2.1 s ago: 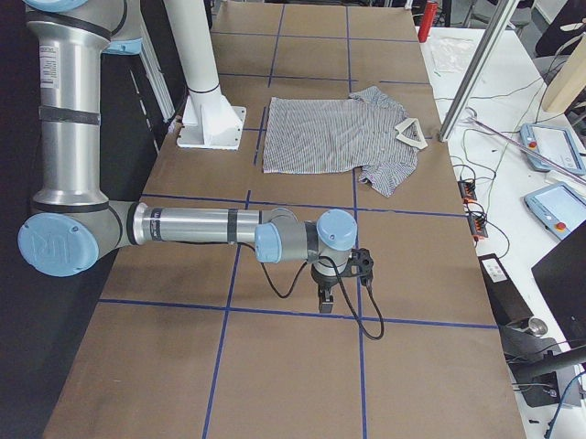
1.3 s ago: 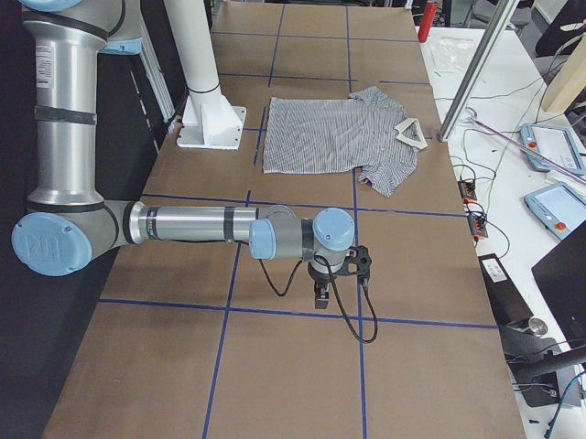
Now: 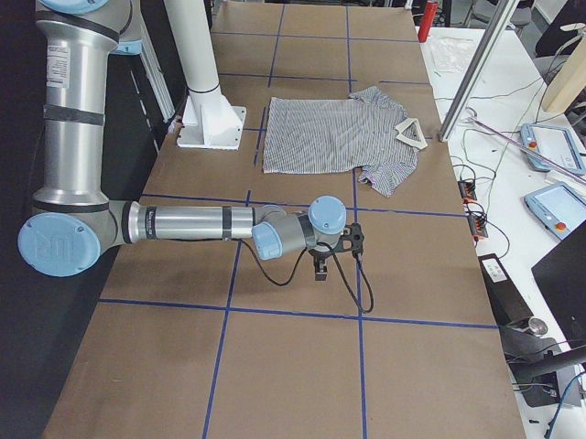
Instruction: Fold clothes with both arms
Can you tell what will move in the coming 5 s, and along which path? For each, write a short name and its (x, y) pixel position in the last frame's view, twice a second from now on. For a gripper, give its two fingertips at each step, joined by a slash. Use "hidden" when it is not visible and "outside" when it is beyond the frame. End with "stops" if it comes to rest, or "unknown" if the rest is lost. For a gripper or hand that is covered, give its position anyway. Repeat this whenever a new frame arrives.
robot's right gripper: (317, 243)/(319, 272) (322, 214)/(319, 240) (329, 197)/(325, 221) (358, 181)/(352, 202) (382, 182)/(376, 199) (390, 183)/(384, 198) (391, 186)/(386, 200) (391, 189)/(387, 198) (390, 188)/(390, 189) (385, 165)/(385, 165) (388, 145)/(388, 145)

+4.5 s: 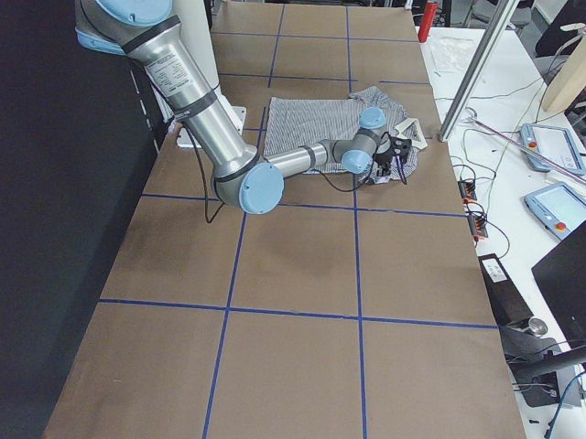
robot's left gripper: outside outside outside (334, 3)/(332, 6) (352, 46)/(355, 53) (375, 76)/(379, 83) (379, 83)/(381, 90) (377, 82)/(379, 89) (376, 82)/(377, 88) (374, 84)/(376, 90) (373, 86)/(374, 92)
robot's right gripper: (386, 168)/(386, 168) (387, 146)/(387, 146) (391, 145)/(391, 145) (393, 135)/(389, 147) (387, 130)/(381, 148) (378, 130)/(372, 149) stops

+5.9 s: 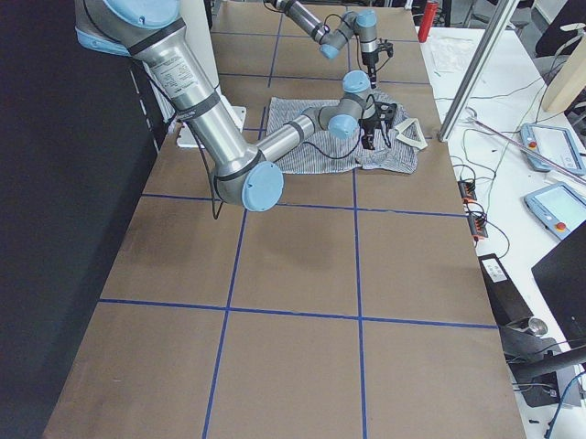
robot's left gripper: (374, 89)/(374, 89) (377, 94)/(377, 94) (382, 101)/(382, 101) (381, 101)/(382, 105) (354, 100)/(356, 105) (337, 94)/(338, 98) (335, 94)/(336, 98) (334, 94)/(335, 98) (334, 94)/(335, 99) (333, 94)/(335, 99) (328, 94)/(329, 99)
robot's right gripper: (378, 130)/(372, 149) (378, 130)/(372, 149) (377, 133)/(371, 152) (376, 133)/(370, 152) (356, 134)/(348, 152) (306, 142)/(295, 158) (281, 156)/(269, 169) (271, 161)/(261, 172) (269, 165)/(260, 174) (266, 170)/(264, 171) (265, 164)/(265, 164)

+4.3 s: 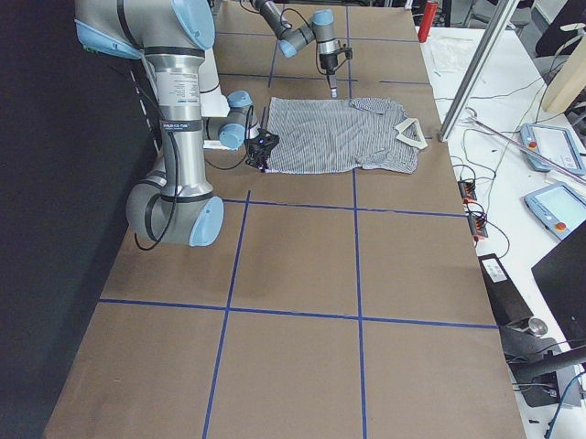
robot's left gripper: (333, 94)/(335, 98) (332, 94)/(334, 98) (311, 96)/(313, 100) (287, 96)/(289, 102) (278, 96)/(280, 103) (275, 97)/(277, 103) stops
robot's right gripper: (267, 168)/(262, 173) (265, 168)/(265, 168) (263, 160)/(263, 160) stops

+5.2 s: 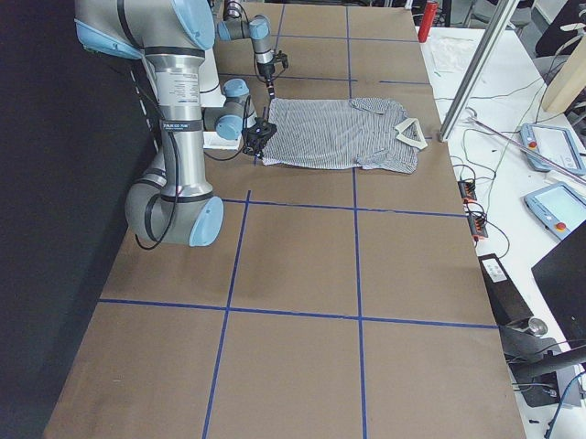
striped polo shirt: (340, 134) (335, 132) (330, 130) (331, 131) (332, 133) (340, 133) (349, 133) (354, 133) stops
robot's left gripper: (273, 99)/(273, 100) (272, 97)/(272, 97) (262, 84)/(262, 84) (255, 80)/(255, 80) (289, 75)/(289, 76) (334, 79)/(334, 79) (360, 82)/(360, 82) (369, 89)/(369, 89) stops
robot's right gripper: (262, 158)/(261, 158) (262, 157)/(261, 157) (249, 149)/(249, 150) (245, 142)/(245, 142) (283, 137)/(283, 137) (332, 146)/(332, 147) (365, 156)/(365, 157) (374, 159)/(374, 159) (377, 159)/(374, 162) (381, 160)/(378, 164) (383, 156)/(380, 160)

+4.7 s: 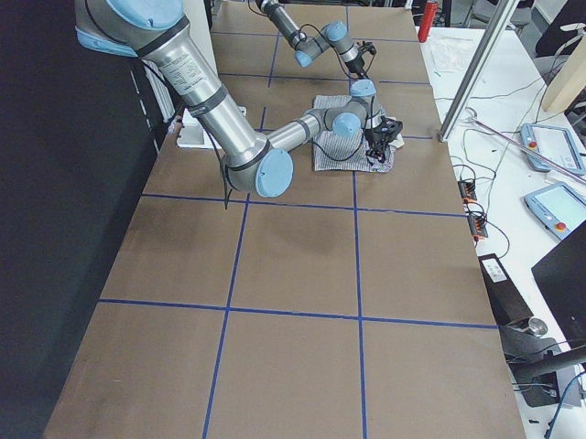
striped polo shirt: (354, 134) (354, 134) (354, 134) (354, 134) (354, 134) (354, 134) (353, 135) (350, 136) (342, 140) (310, 154) (298, 159)
robot's left gripper: (371, 90)/(372, 92) (369, 89)/(370, 91) (358, 85)/(359, 87) (354, 84)/(355, 85) (353, 84)/(354, 86) (353, 84)/(354, 85) (353, 84)/(354, 85) (353, 83)/(354, 84) (353, 82)/(354, 83) (343, 80)/(344, 80) (327, 84)/(328, 84)
robot's right gripper: (383, 160)/(381, 163) (376, 151)/(372, 157) (359, 150)/(353, 158) (341, 151)/(333, 160) (325, 159)/(316, 168) (320, 164)/(312, 172) (316, 167)/(314, 169) (315, 164)/(315, 164) (297, 166)/(297, 166) (246, 166)/(246, 166) (224, 166)/(219, 171)

